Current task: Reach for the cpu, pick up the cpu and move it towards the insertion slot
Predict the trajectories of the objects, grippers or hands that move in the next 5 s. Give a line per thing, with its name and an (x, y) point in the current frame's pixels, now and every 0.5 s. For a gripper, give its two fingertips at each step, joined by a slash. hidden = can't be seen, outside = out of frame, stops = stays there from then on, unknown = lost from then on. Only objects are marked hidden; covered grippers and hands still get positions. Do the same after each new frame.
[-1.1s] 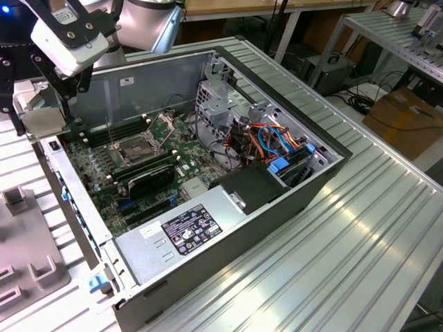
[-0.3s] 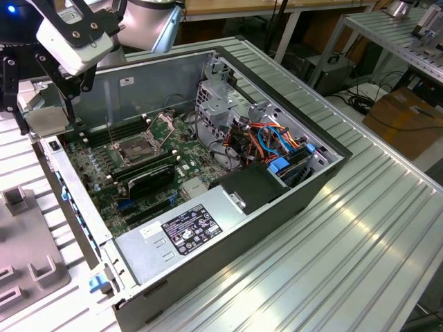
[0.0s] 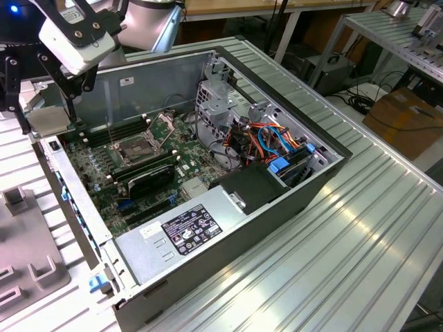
square silver CPU: (51, 121) (53, 120) (57, 119) (62, 118) (65, 117) (68, 117) (71, 116) (74, 115) (77, 112) (81, 109) (84, 106)
black two-finger gripper: (28, 133)/(75, 120) (31, 132)/(77, 120) (35, 131)/(81, 119) (41, 129)/(86, 118) (44, 129)/(88, 117) (47, 128)/(91, 116) (51, 127)/(94, 115) (54, 126)/(96, 114) (58, 123)/(99, 112) (61, 120)/(102, 109) (65, 116)/(105, 105)

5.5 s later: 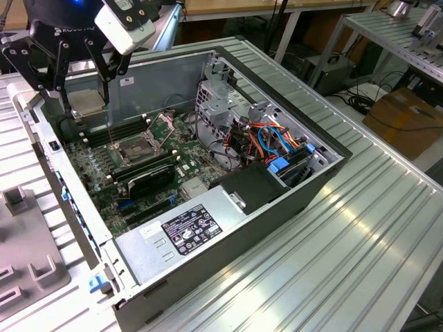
square silver CPU: (87, 103) (87, 102) (87, 101) (87, 100) (87, 99) (89, 98) (92, 97) (94, 95) (96, 92) (105, 86) (114, 83)
black two-finger gripper: (69, 113)/(107, 102) (68, 112)/(107, 101) (68, 111)/(107, 101) (68, 110)/(107, 100) (68, 109)/(108, 99) (71, 108)/(110, 98) (74, 106)/(112, 97) (76, 104)/(114, 95) (78, 100)/(115, 92) (89, 95)/(123, 86) (98, 91)/(131, 83)

